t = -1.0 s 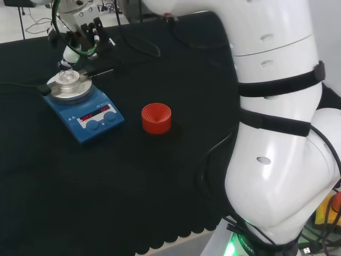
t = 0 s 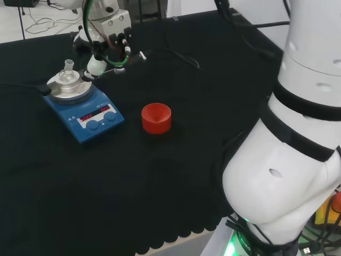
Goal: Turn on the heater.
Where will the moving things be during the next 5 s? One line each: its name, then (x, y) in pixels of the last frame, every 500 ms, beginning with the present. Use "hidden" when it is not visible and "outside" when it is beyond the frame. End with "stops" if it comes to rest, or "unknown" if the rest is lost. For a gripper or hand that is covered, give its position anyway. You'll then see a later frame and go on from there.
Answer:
robot's hand: (84, 65) (114, 91) (125, 100) (121, 106) (114, 113) (112, 119) (111, 120) (113, 120) (115, 119) stops

